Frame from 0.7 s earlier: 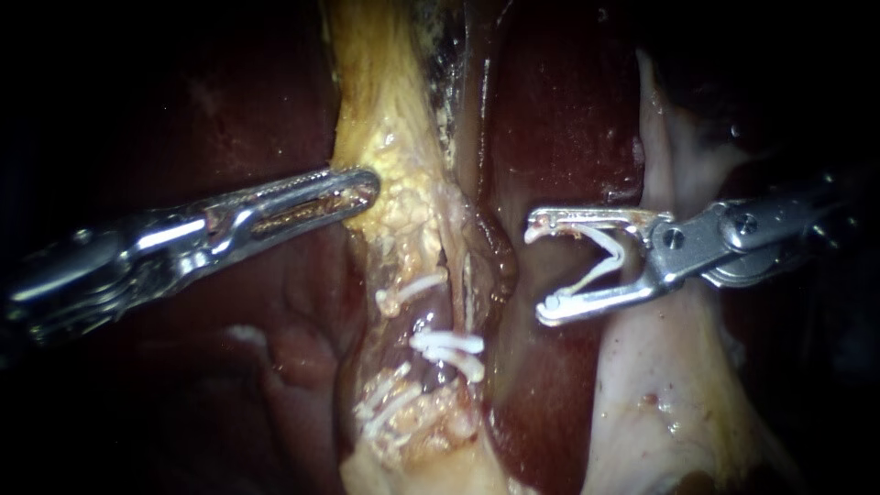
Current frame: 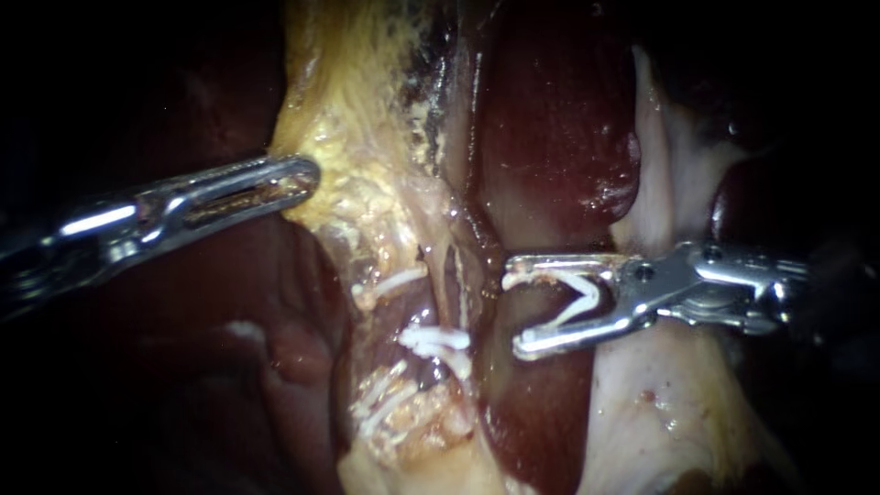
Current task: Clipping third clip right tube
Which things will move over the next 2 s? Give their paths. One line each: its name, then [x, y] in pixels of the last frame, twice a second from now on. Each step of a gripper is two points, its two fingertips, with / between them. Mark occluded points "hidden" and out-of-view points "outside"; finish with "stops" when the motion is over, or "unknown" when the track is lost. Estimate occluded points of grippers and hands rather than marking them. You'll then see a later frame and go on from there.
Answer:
white surgical clip: [561, 301] [519, 301] [478, 300] [436, 300] [426, 309]
yellowish gallbladder: [369, 127] [361, 126] [353, 125] [345, 124] [344, 122]
left gripper: [318, 169]/[316, 184] [305, 173]/[304, 188] [293, 177]/[292, 192] [280, 182]/[279, 197] [276, 179]/[275, 194]
right gripper: [505, 268]/[516, 349] [467, 270]/[474, 346] [428, 272]/[432, 343] [390, 274]/[390, 340] [382, 287]/[381, 351]

